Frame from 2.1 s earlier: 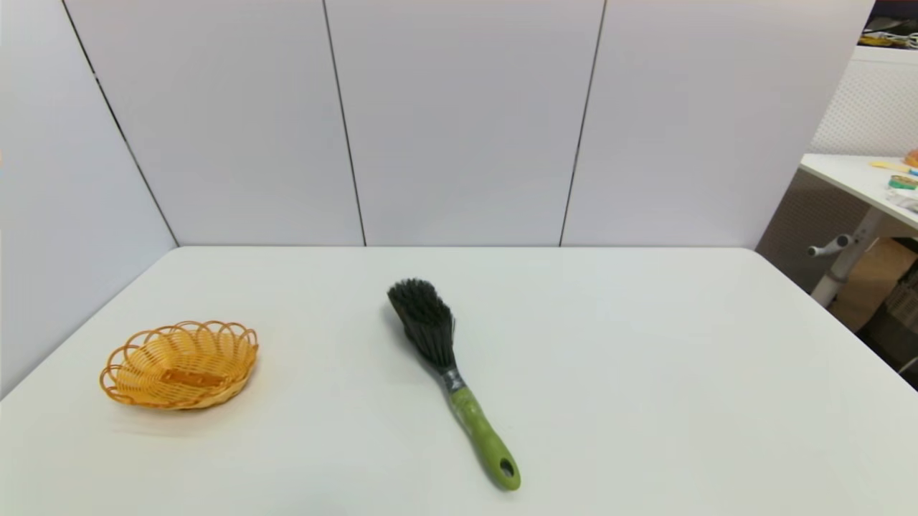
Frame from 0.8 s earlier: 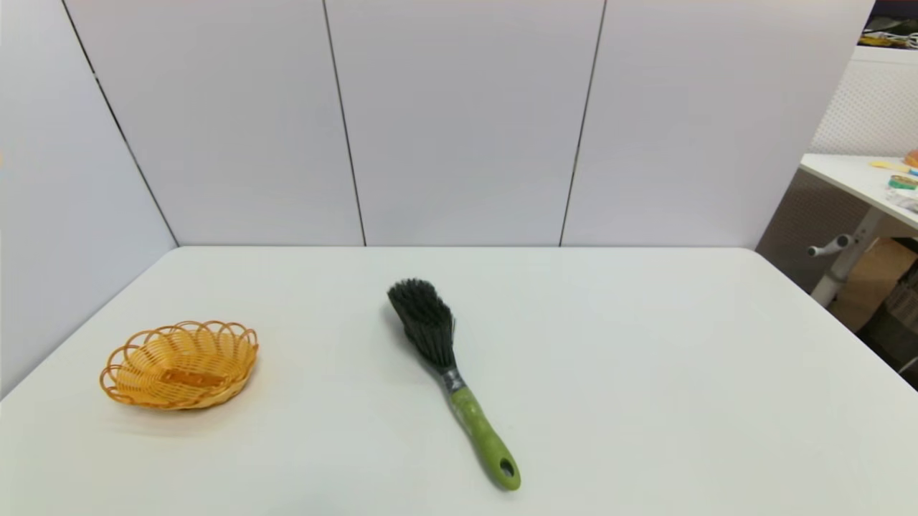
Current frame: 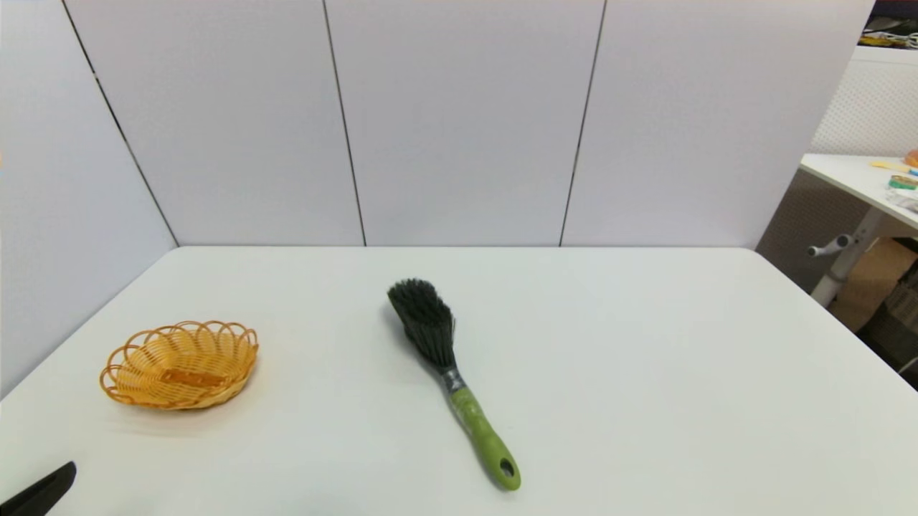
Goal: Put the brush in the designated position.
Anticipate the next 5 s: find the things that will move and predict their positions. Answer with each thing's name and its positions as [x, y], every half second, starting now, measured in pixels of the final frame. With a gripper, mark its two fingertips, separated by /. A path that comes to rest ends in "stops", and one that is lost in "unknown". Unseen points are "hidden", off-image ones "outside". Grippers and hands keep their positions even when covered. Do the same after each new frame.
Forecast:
robot's left gripper: outside/[66, 475] [150, 337]/[219, 398] [314, 333]/[396, 377] [364, 355]/[457, 374] [377, 348]/[466, 352] [400, 363]/[484, 365] [407, 375]/[486, 379] [414, 377]/[491, 372] stops

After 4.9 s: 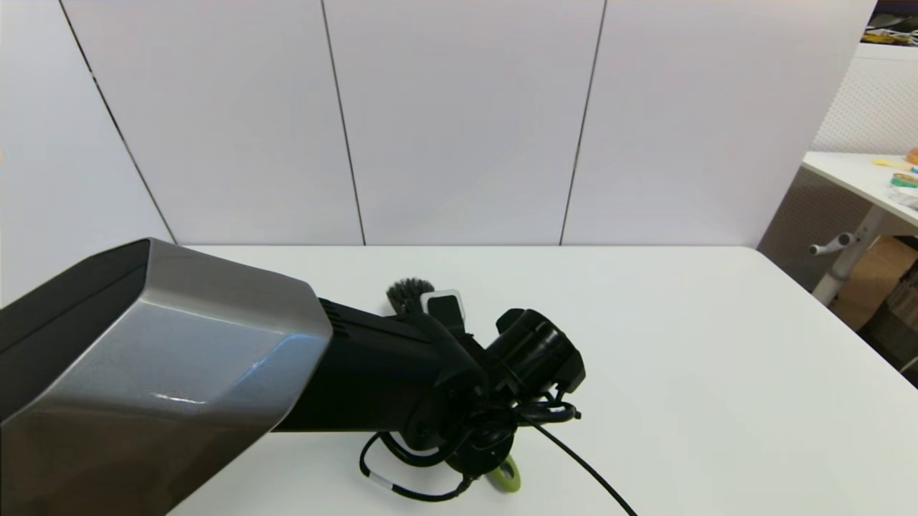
black-bristled brush with green handle: [449, 376] [450, 373] [450, 370] [413, 334] [326, 262] [260, 213] [246, 217] [251, 242] [248, 261] [250, 269] [250, 272]
robot's left gripper: [412, 376]/[486, 368] [431, 375]/[473, 370] [447, 369]/[459, 367] [417, 329]/[430, 327] [332, 259]/[345, 256] [266, 207]/[277, 201] [254, 219]/[264, 213] [252, 247]/[261, 241] [254, 266]/[262, 260] [255, 274]/[263, 268] [257, 278]/[264, 271]

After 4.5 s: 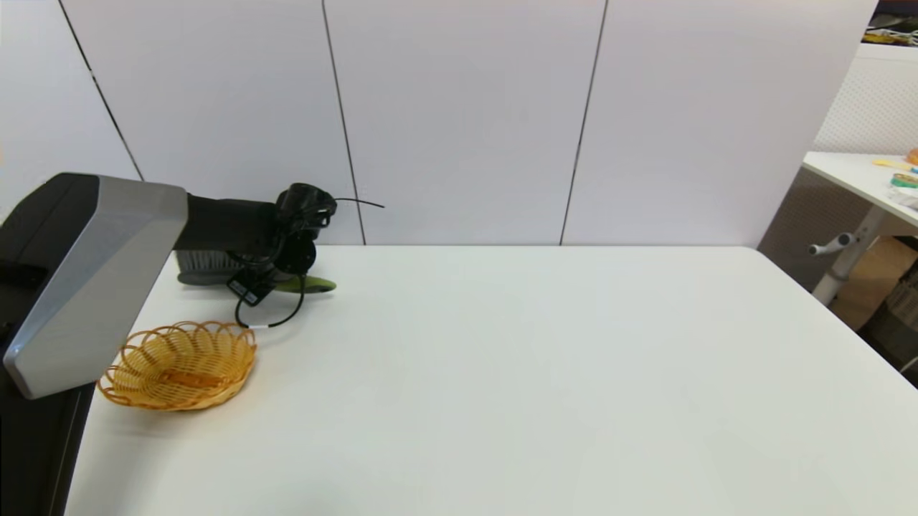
robot's left gripper: [256, 274]/[263, 268] [257, 278]/[264, 271] [257, 279]/[264, 273] [247, 288]/[274, 264] [214, 259]/[260, 228] [154, 172]/[235, 163] [151, 143]/[237, 169] outside/[64, 254] outside outside outside

